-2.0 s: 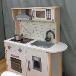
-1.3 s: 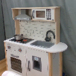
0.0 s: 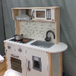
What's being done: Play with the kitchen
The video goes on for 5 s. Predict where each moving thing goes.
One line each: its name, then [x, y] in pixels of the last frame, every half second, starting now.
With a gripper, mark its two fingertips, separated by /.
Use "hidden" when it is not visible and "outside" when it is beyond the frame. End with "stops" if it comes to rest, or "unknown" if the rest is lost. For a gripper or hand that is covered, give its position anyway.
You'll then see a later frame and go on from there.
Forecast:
white robot gripper: [0, 50]/[5, 56] [1, 50]/[6, 57] [2, 51]/[6, 59] [3, 53]/[7, 60] [4, 53]/[7, 61] [6, 54]/[8, 62] [8, 54]/[9, 62] [11, 54]/[12, 62] [14, 55]/[14, 62] [16, 54]/[16, 62] [16, 54]/[16, 62]

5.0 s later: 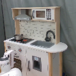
white oven door with window and gray handle: [16, 65] [16, 65] [16, 65] [15, 66] [14, 66] [12, 67] [9, 67] [8, 67] stops
white robot gripper: [16, 54]/[16, 62] [17, 54]/[17, 61] [16, 55]/[16, 60] [15, 56]/[15, 59] [13, 57]/[13, 59] [10, 58]/[11, 59] [8, 58]/[8, 60] [6, 59]/[6, 60] [6, 59]/[6, 60] [6, 59]/[6, 65] outside

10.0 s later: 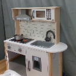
white robot gripper: outside [1, 38]/[0, 46] [2, 38]/[1, 46] [3, 39]/[2, 46] [4, 41]/[3, 47] [6, 43]/[5, 49] [9, 45]/[8, 50] [12, 50]/[11, 54] [14, 53]/[15, 57] [16, 55]/[16, 58] [17, 56]/[17, 59]

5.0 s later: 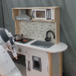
white oven door with window and gray handle: hidden hidden hidden hidden hidden hidden hidden hidden [3, 66] [2, 66] [2, 66]
white robot gripper: [17, 56]/[17, 59] [17, 56]/[18, 59] [18, 57]/[18, 60] [18, 59]/[18, 61] [18, 60]/[18, 62] [18, 60]/[18, 63] [14, 60]/[15, 63] [10, 60]/[11, 63] [6, 60]/[6, 63] [4, 59]/[5, 63] [4, 58]/[4, 62]

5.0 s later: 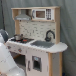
white robot gripper: [4, 58]/[4, 62] [4, 57]/[4, 61] [4, 56]/[4, 61] [5, 55]/[5, 60] [6, 53]/[6, 59] [6, 52]/[6, 58] [7, 51]/[7, 57] [7, 50]/[7, 56] [7, 48]/[7, 54] [6, 46]/[6, 52] [5, 43]/[4, 50]

